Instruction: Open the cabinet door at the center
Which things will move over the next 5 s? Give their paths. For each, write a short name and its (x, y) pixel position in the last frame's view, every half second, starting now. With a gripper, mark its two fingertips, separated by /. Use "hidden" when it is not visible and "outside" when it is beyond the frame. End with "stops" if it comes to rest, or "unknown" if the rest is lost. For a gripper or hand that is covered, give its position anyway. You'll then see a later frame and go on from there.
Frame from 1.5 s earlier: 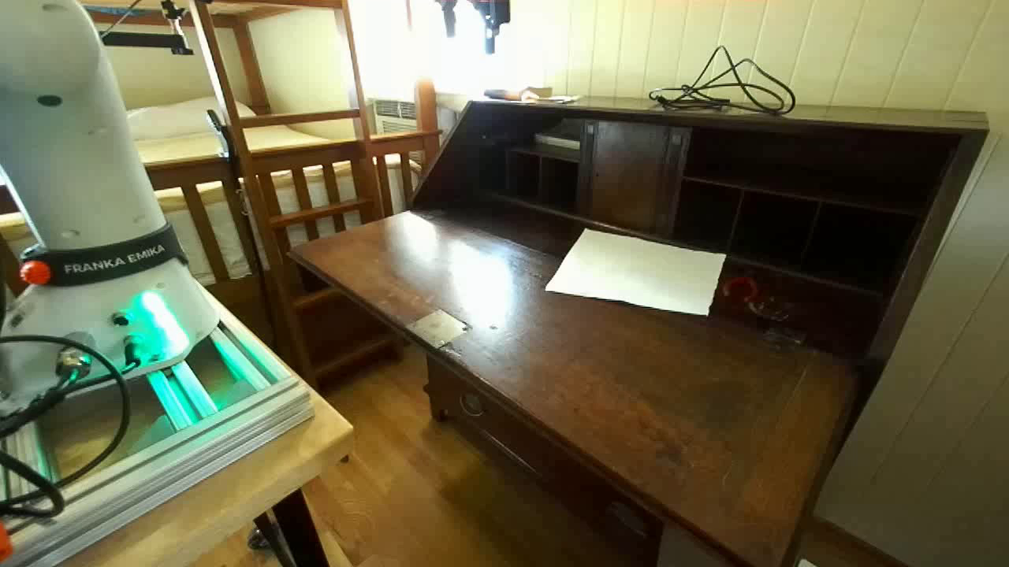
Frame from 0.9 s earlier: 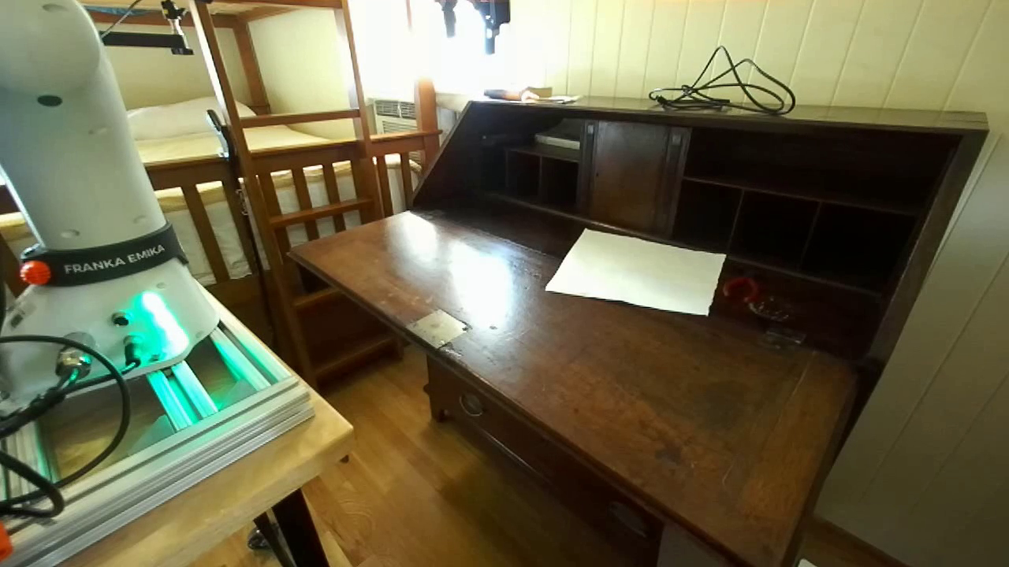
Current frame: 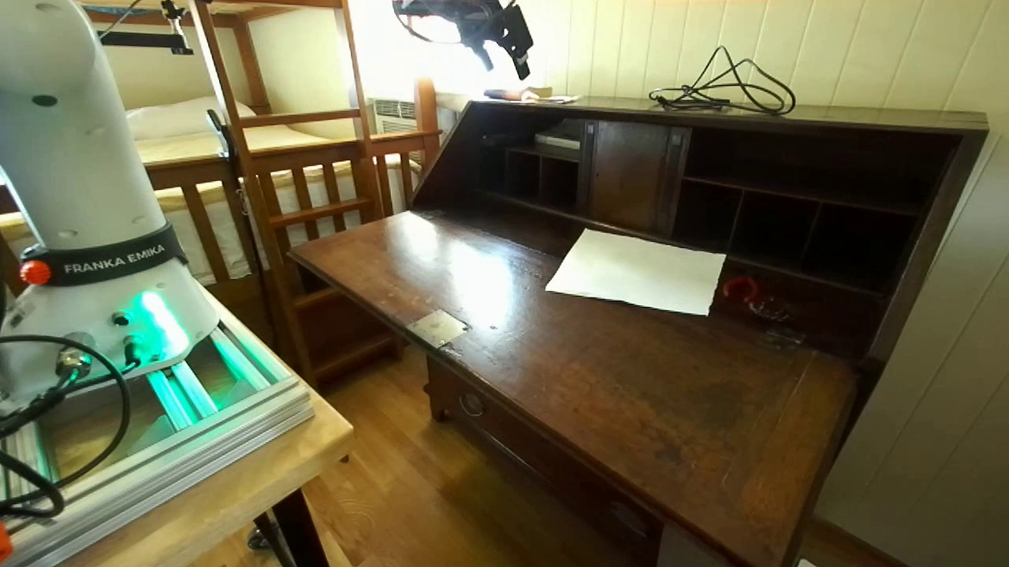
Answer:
gripper: (524, 77)/(492, 72) (529, 150)/(500, 144) (543, 150)/(516, 144) (553, 153)/(529, 149) (574, 154)/(550, 151) (572, 153)/(548, 150) (574, 151)/(552, 147) (592, 145)/(573, 140) (602, 149)/(585, 147) (604, 158)/(587, 155) (611, 152)/(594, 149)

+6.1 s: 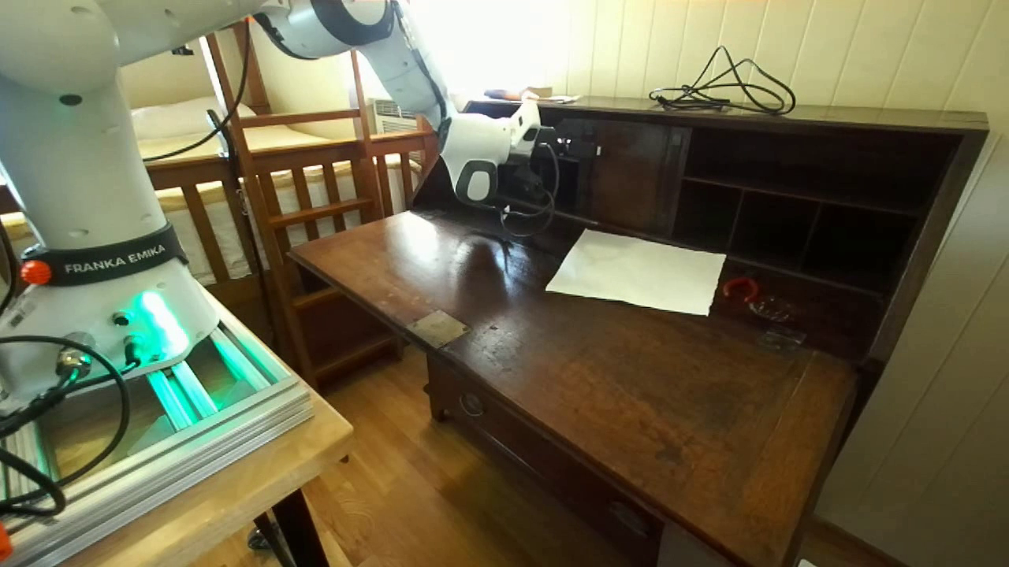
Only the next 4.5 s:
small dark wooden cabinet door: (629, 176) (629, 176) (629, 176) (628, 179) (630, 182) (653, 189) stops
gripper: (606, 150)/(588, 148) (613, 152)/(594, 149) (620, 154)/(602, 151) (617, 157)/(602, 153) (614, 178)/(606, 171) (637, 225)/(639, 211) (592, 191)/(582, 176) (582, 180)/(562, 165) (590, 191)/(566, 177) (593, 215)/(566, 204)

